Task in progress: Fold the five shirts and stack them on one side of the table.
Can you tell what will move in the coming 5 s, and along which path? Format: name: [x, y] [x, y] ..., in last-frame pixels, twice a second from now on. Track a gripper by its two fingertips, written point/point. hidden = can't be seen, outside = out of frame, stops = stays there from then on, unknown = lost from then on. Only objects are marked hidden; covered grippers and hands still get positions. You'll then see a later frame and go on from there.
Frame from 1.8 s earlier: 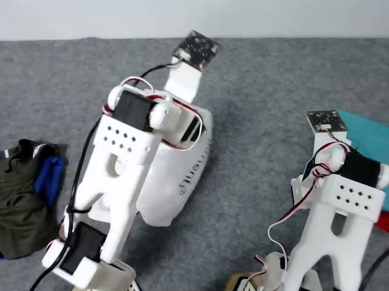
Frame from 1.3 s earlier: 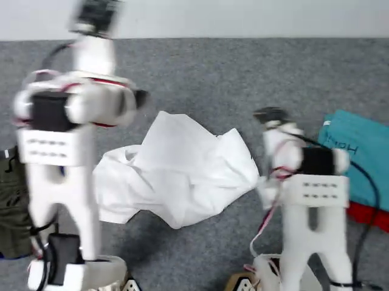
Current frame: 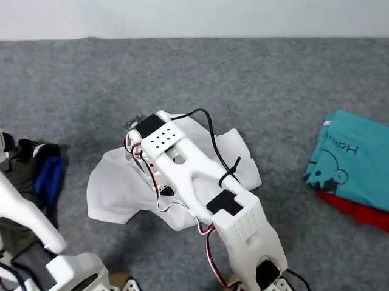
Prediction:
white printed T-shirt: [174, 173] [171, 170] [191, 156] [194, 159] [195, 158] [197, 141] [176, 105] [175, 93] [198, 102] [187, 104] [182, 113]
left gripper: [7, 158]/[0, 170] [13, 150]/[0, 162] [102, 172]/[74, 160] [150, 227]/[129, 206] [145, 221]/[131, 207] [113, 150]/[108, 146] [76, 59]/[70, 57] [54, 31]/[47, 30] [41, 44]/[35, 44] [19, 61]/[13, 60] [29, 71]/[24, 69]
right gripper: [167, 193]/[174, 189] [190, 159]/[196, 156] [265, 123]/[271, 121] [265, 123]/[272, 121] [265, 124]/[271, 122] [277, 116]/[283, 114] [295, 77]/[302, 75] [317, 43]/[325, 41] [343, 22]/[353, 23] [357, 25]/[367, 25] [349, 33]/[359, 33]

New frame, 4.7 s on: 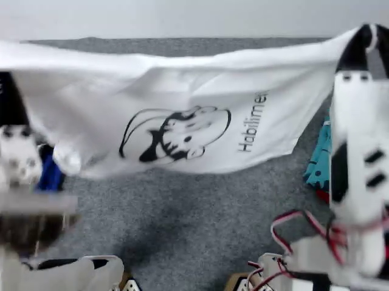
white printed T-shirt: [179, 106] [183, 118] [187, 130] [191, 142] [191, 152] [193, 163] [195, 171] [196, 177] stops
left gripper: [5, 73]/[0, 72] [45, 69]/[40, 67] [85, 65]/[80, 63] [125, 62]/[120, 58] [132, 77]/[128, 73] [145, 117]/[142, 112] [148, 164]/[145, 159] [146, 201]/[143, 196] [148, 219]/[146, 214] [149, 229]/[145, 215] [148, 208]/[136, 189]
right gripper: [367, 26]/[377, 27] [338, 37]/[347, 37] [309, 48]/[316, 47] [280, 59]/[286, 58] [280, 79]/[286, 77] [287, 96]/[293, 94] [296, 110]/[302, 109] [297, 136]/[303, 136] [292, 160]/[298, 160] [290, 165]/[299, 165] [281, 160]/[294, 159]

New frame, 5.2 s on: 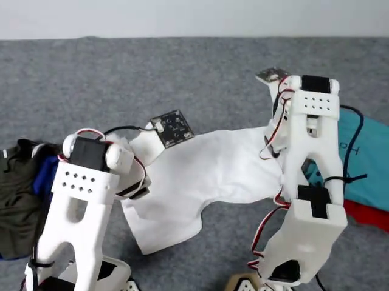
white printed T-shirt: [196, 179] [196, 179] [196, 179] [196, 179] [196, 179] [196, 179] [197, 179] [204, 174] [208, 170] stops
left gripper: [146, 192]/[131, 174] [125, 186]/[106, 171] [44, 185]/[23, 184] [6, 233]/[0, 239] [6, 236]/[0, 242] [6, 236]/[0, 242] [6, 236]/[0, 242] [6, 236]/[0, 242] [6, 236]/[0, 242] [12, 231]/[2, 236] [22, 222]/[6, 224]
right gripper: [275, 156]/[291, 155] [266, 157]/[282, 155] [233, 169]/[248, 163] [198, 212]/[204, 197] [185, 250]/[185, 232] [184, 246]/[183, 239] [173, 229]/[173, 223] [168, 200]/[169, 194] [166, 170]/[170, 162] [191, 158]/[200, 150] [233, 154]/[248, 149]

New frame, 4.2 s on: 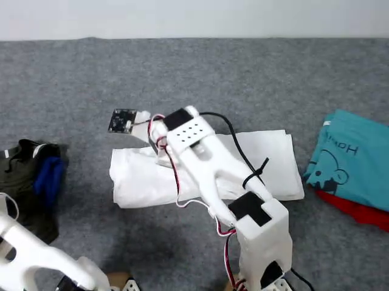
white printed T-shirt: [208, 170] [208, 170] [208, 170] [208, 170] [207, 170] [195, 169] [174, 171] [163, 175] stops
left gripper: [6, 236]/[0, 242] [16, 228]/[4, 231] [26, 219]/[8, 220] [35, 212]/[13, 210] [38, 210]/[17, 208] stops
right gripper: [165, 161]/[171, 150] [207, 156]/[219, 149] [249, 152]/[267, 148] [269, 160]/[286, 158] [274, 162]/[283, 162] [244, 146]/[250, 144] [181, 146]/[187, 142] [135, 168]/[141, 162] [145, 173]/[152, 166] [182, 164]/[190, 158] [126, 186]/[131, 178]

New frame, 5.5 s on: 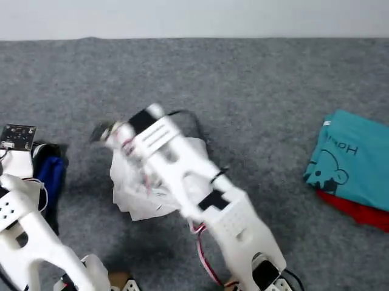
left gripper: [37, 208]/[15, 206] [20, 207]/[1, 209] [53, 189]/[35, 188] [110, 162]/[89, 157] [110, 151]/[92, 146] [110, 139]/[95, 136] [116, 155]/[102, 151] [125, 189]/[111, 183] [124, 190]/[110, 184] [132, 184]/[113, 177] [130, 180]/[121, 176]
right gripper: [149, 188]/[155, 182] [137, 185]/[142, 178] [178, 150]/[185, 145] [205, 160]/[213, 156] [207, 173]/[214, 169] [208, 186]/[216, 182] [207, 176]/[214, 173] [203, 152]/[211, 149] [208, 151]/[216, 148] [229, 155]/[237, 152] [229, 155]/[237, 152]

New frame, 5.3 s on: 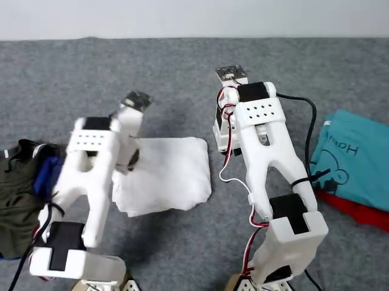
left gripper: [131, 170]/[123, 167] [115, 168]/[109, 165] [121, 167]/[102, 158] [175, 177]/[162, 166] [203, 192]/[194, 182] [209, 189]/[198, 178] [202, 166]/[192, 156] [196, 153]/[188, 146] [163, 135]/[150, 128] [94, 129]/[75, 124] [42, 153]/[22, 150]
right gripper: [229, 155]/[237, 152] [229, 155]/[237, 152] [233, 159]/[243, 157] [300, 156]/[309, 157] [325, 171]/[334, 173] [324, 183]/[333, 185] [325, 183]/[333, 186] [325, 183]/[333, 186] [293, 183]/[303, 184] [230, 178]/[244, 175] [190, 164]/[209, 159]

